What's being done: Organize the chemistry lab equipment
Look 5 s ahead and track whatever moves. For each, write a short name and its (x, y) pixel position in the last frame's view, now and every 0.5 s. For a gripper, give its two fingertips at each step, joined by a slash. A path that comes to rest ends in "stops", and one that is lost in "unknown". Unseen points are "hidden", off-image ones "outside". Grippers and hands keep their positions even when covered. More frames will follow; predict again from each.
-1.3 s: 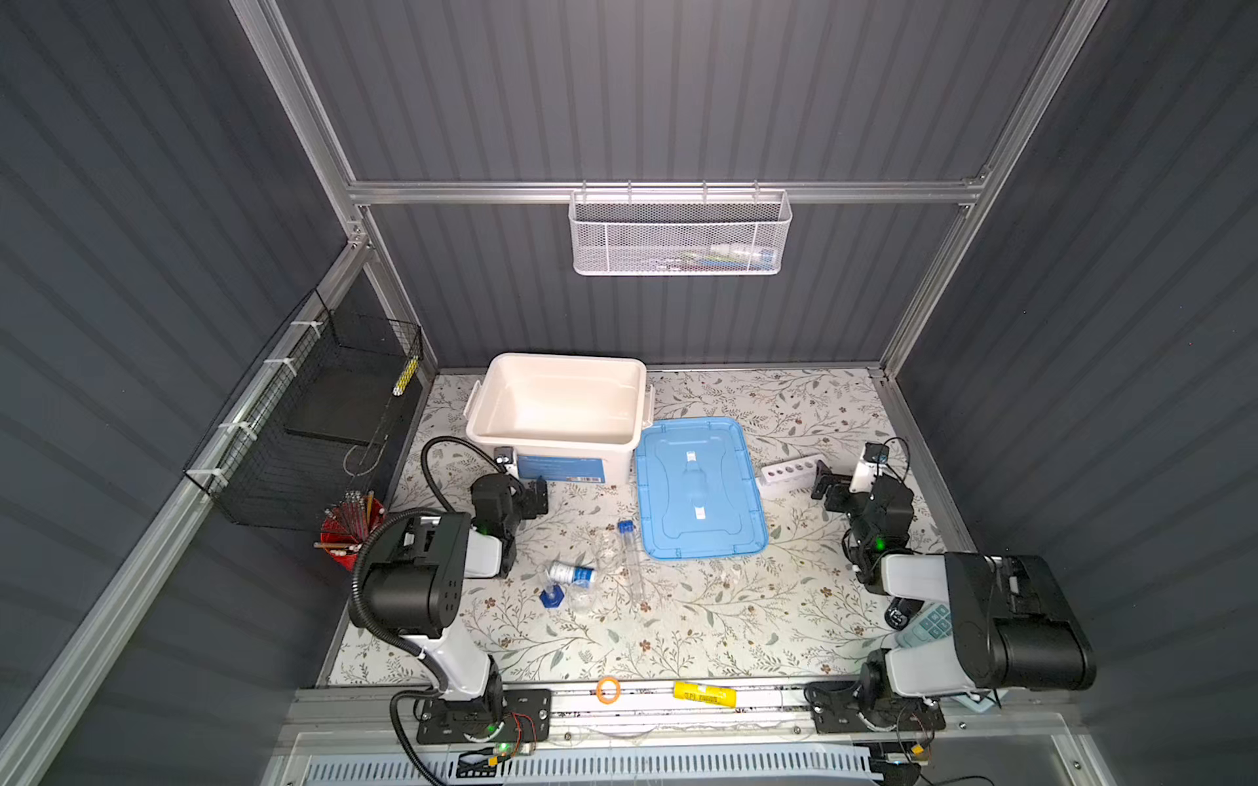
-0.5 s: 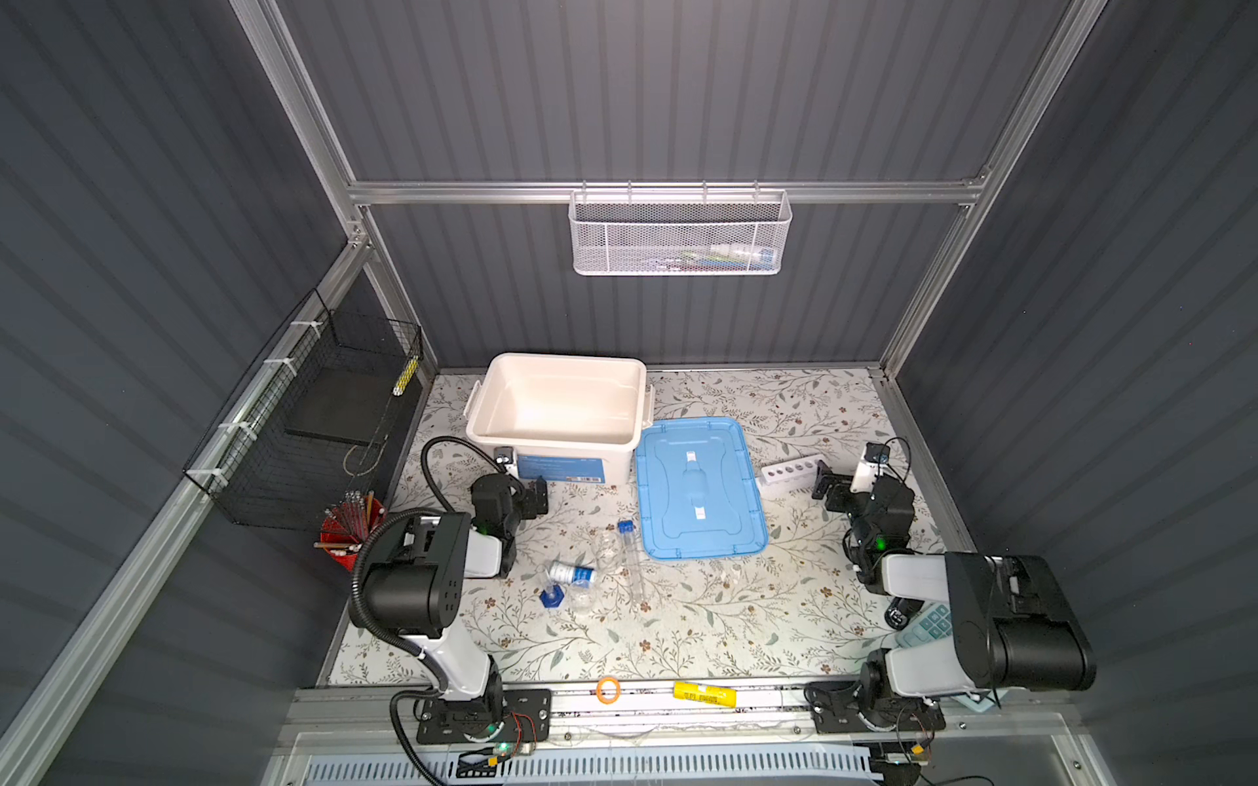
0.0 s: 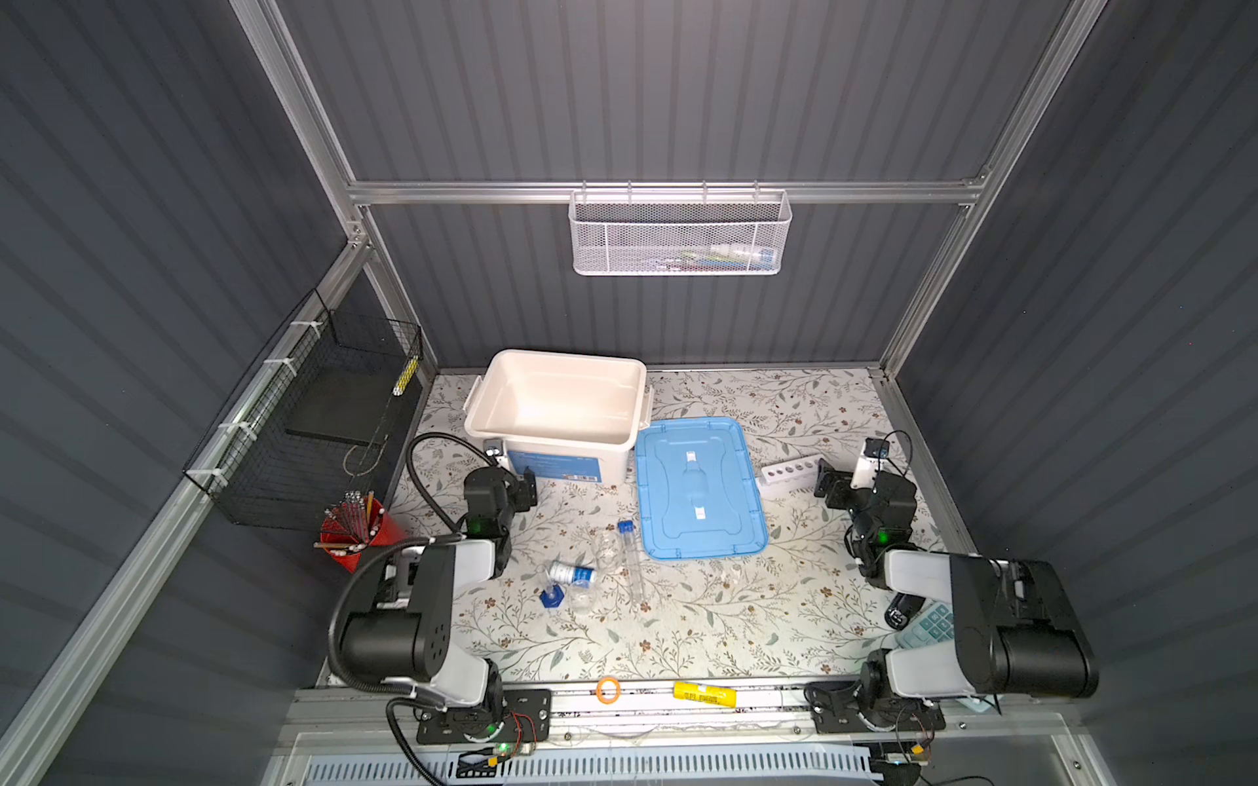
robot's left gripper: (487, 472)/(527, 469) (483, 459)/(523, 452) (530, 468)/(566, 467) (646, 508)/(676, 521) (651, 549)/(678, 557) (636, 566)/(663, 569) (618, 567)/(644, 565) (617, 562)/(642, 559) (613, 562)/(636, 557) stops
robot's right gripper: (821, 461)/(864, 465) (812, 438)/(855, 439) (776, 450)/(816, 446) (781, 455)/(821, 453) stops

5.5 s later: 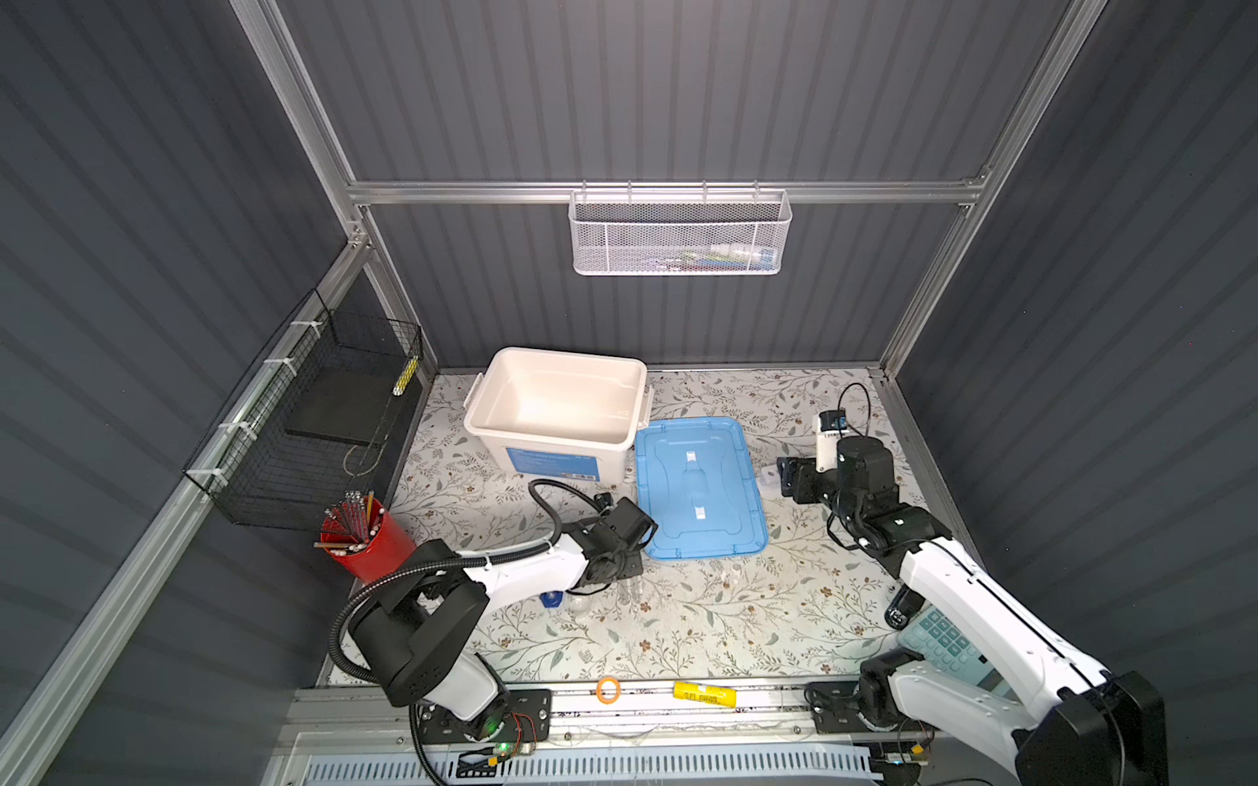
blue-capped test tube: (635, 560) (635, 560) (635, 560) hidden (651, 523) (667, 516) (683, 509) stops
robot's left gripper: (617, 561)/(626, 560) (616, 561)/(626, 560) (618, 561)/(625, 560) (613, 561)/(619, 561) (632, 539)/(639, 540) (665, 523)/(671, 527) (676, 519)/(682, 523) (678, 519)/(683, 522) (679, 516)/(684, 520) (678, 515)/(683, 519) (670, 506)/(691, 522)
robot's right gripper: (779, 461)/(818, 459) (779, 461)/(817, 460) (779, 461)/(817, 460) (778, 461)/(816, 459) (757, 455)/(790, 450) (735, 475)/(754, 471) (712, 478)/(728, 478) (700, 485)/(713, 485) (697, 480)/(703, 480) stops

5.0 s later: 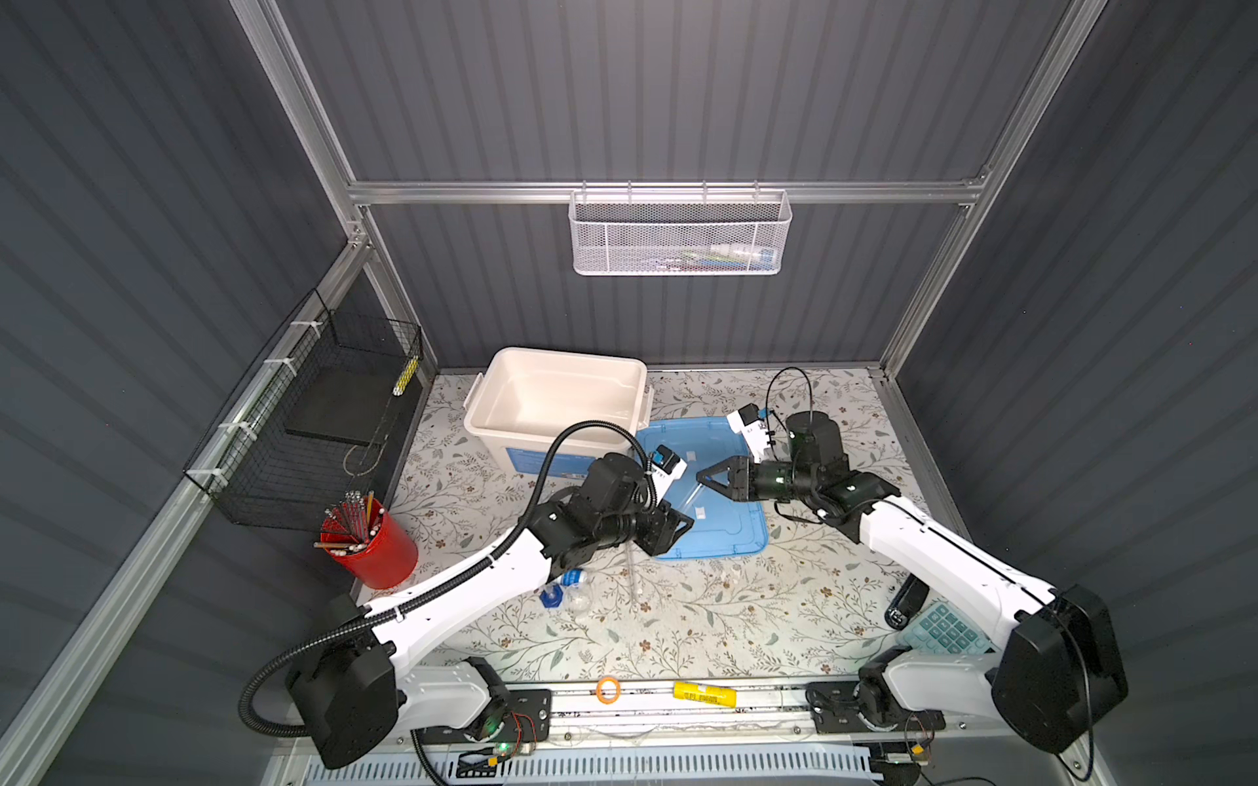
robot's left gripper: (670, 506)/(691, 522) (661, 495)/(687, 513) (641, 481)/(670, 498) (643, 481)/(671, 497) (643, 481)/(670, 496) (640, 481)/(668, 496) stops
robot's right gripper: (698, 477)/(702, 477) (711, 464)/(715, 464) (780, 437)/(786, 436) (835, 413)/(843, 413) (838, 399)/(846, 399) (833, 402)/(841, 402) (832, 409)/(839, 409) (833, 420)/(840, 420) (835, 427)/(843, 427) stops

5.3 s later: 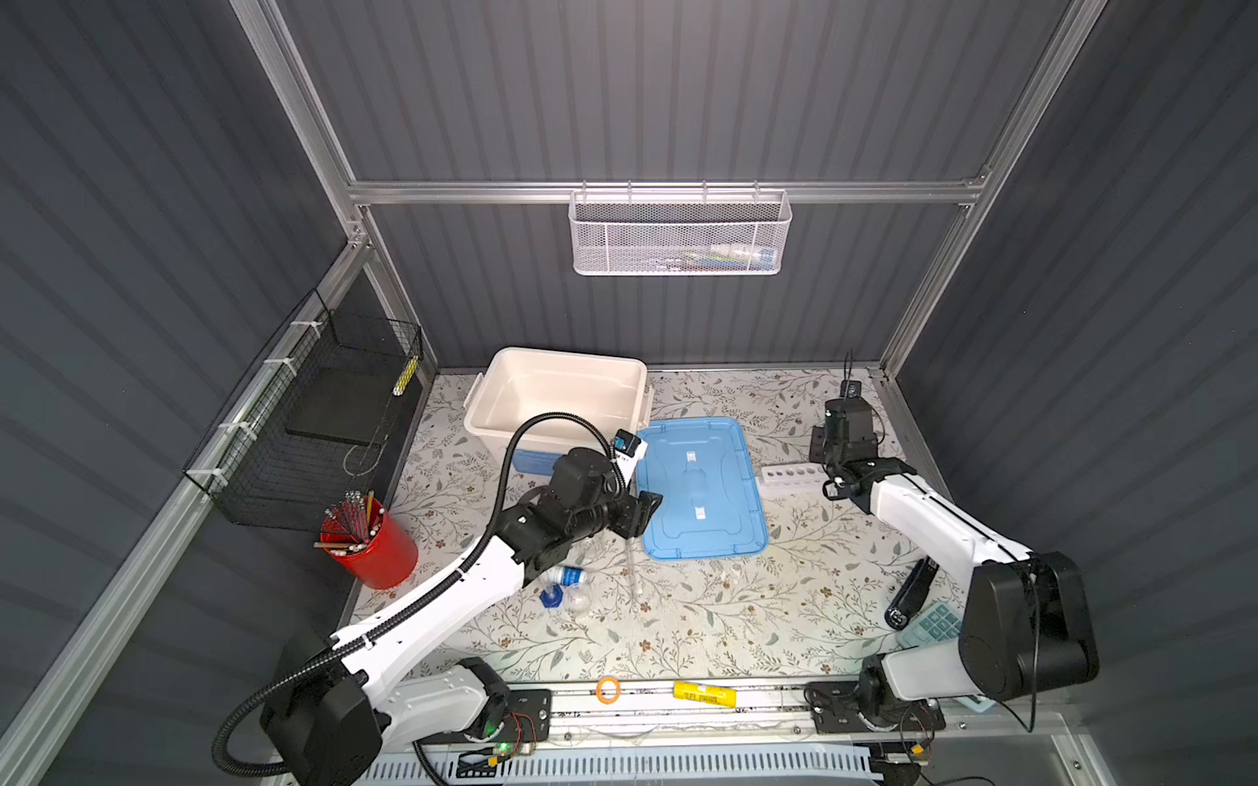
robot's left gripper: (631, 483)/(660, 498) (629, 483)/(658, 498) (625, 492)/(657, 503) (632, 518)/(662, 522) (623, 538)/(653, 539) (623, 550)/(650, 549) (619, 562)/(644, 561) (620, 563)/(639, 563) stops
robot's right gripper: (833, 432)/(845, 433) (827, 431)/(851, 433) (836, 395)/(872, 399) (820, 404)/(856, 405) (814, 406)/(849, 407) (808, 413)/(842, 413) stops

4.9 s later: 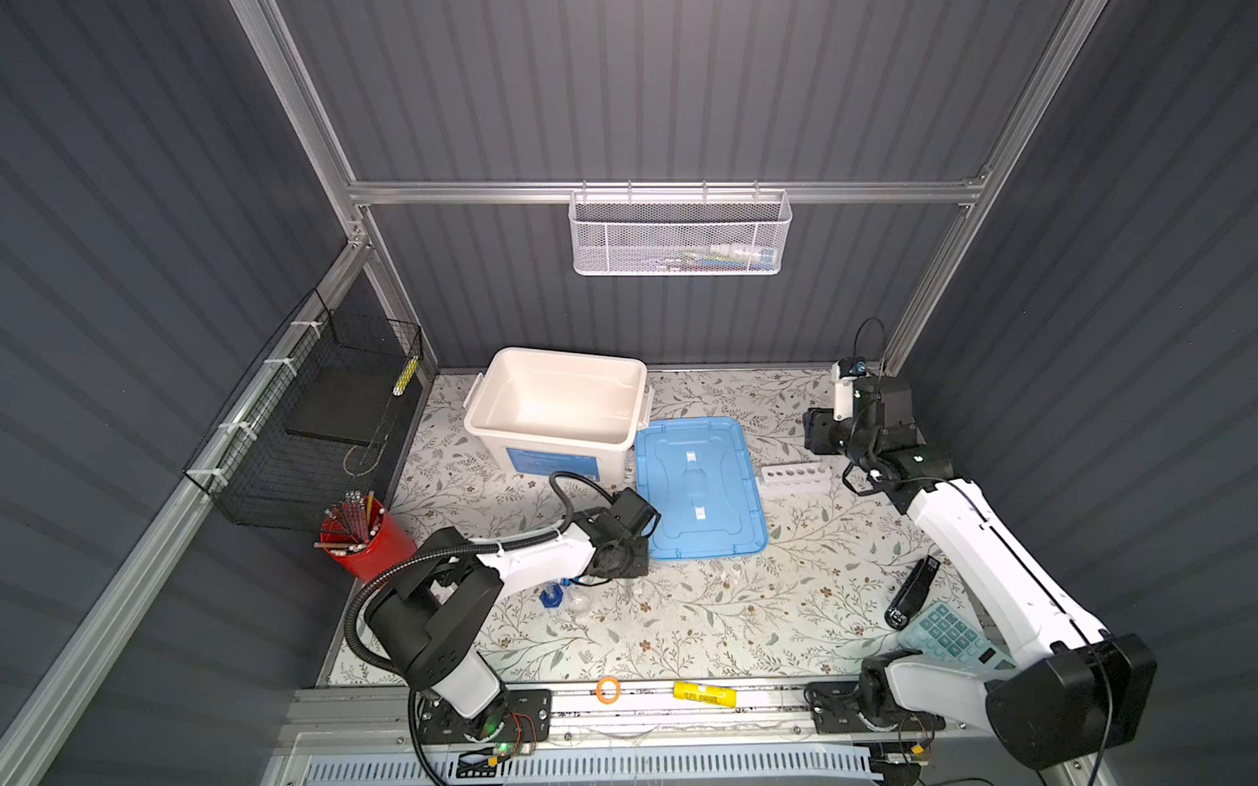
blue-capped test tube: (629, 562) (630, 549) (632, 536) (640, 520) (657, 498) (666, 484) stops
robot's left gripper: (628, 564)/(636, 564) (625, 565)/(631, 565) (616, 558)/(622, 558) (629, 534)/(635, 537) (648, 509)/(654, 513) (657, 497)/(662, 502) (658, 498)/(663, 502) (658, 497)/(663, 502) (658, 498)/(664, 502) (656, 497)/(665, 504) (646, 488)/(672, 512)
robot's right gripper: (804, 418)/(838, 418) (804, 415)/(838, 415) (777, 425)/(809, 421) (731, 447)/(751, 438) (716, 468)/(730, 459) (699, 463)/(712, 457) (685, 462)/(697, 456) stops

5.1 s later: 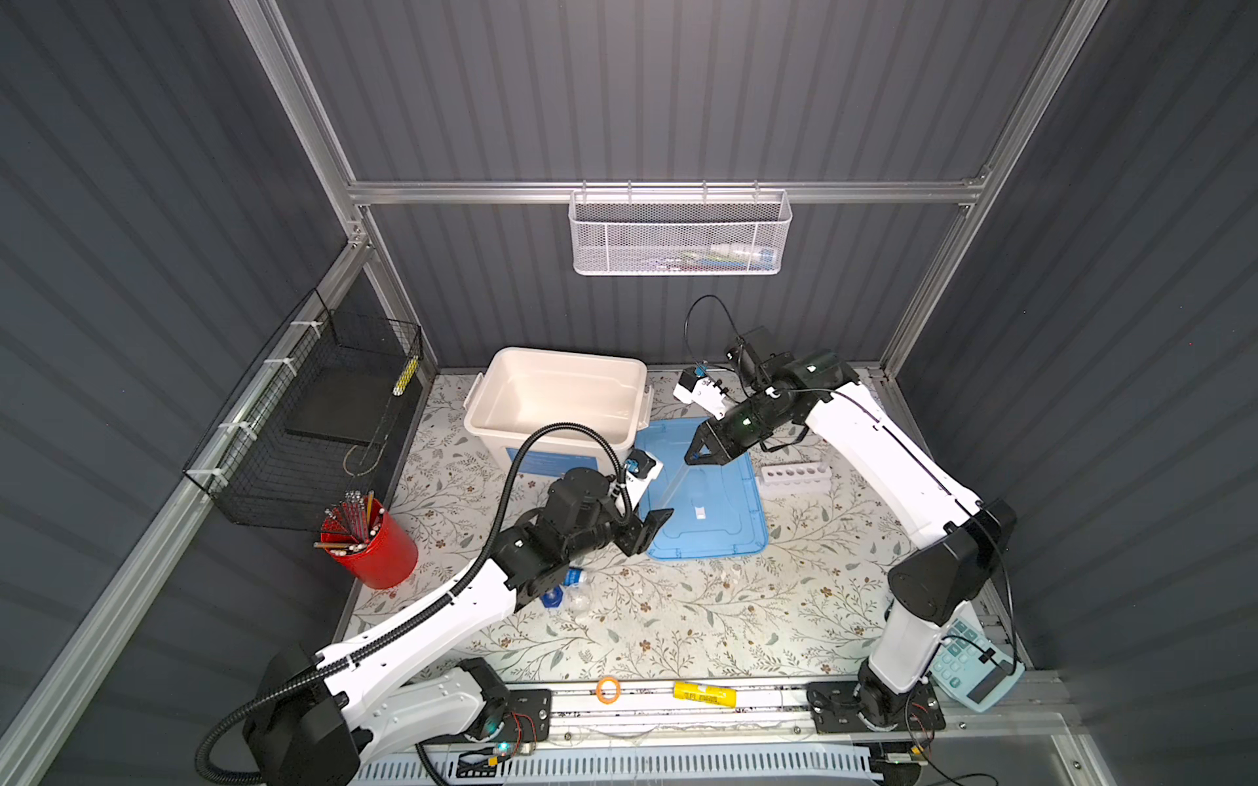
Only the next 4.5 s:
blue-capped test tube: (674, 483) (739, 464) (801, 451) (813, 449) (814, 448) (814, 449) (814, 450) stops
robot's right gripper: (687, 461)/(692, 459) (758, 434)/(764, 432) (818, 432)/(826, 430) (828, 430)/(835, 428) (829, 421)/(836, 420) (825, 425)/(832, 424) (826, 429)/(832, 428) (826, 434)/(832, 432) stops

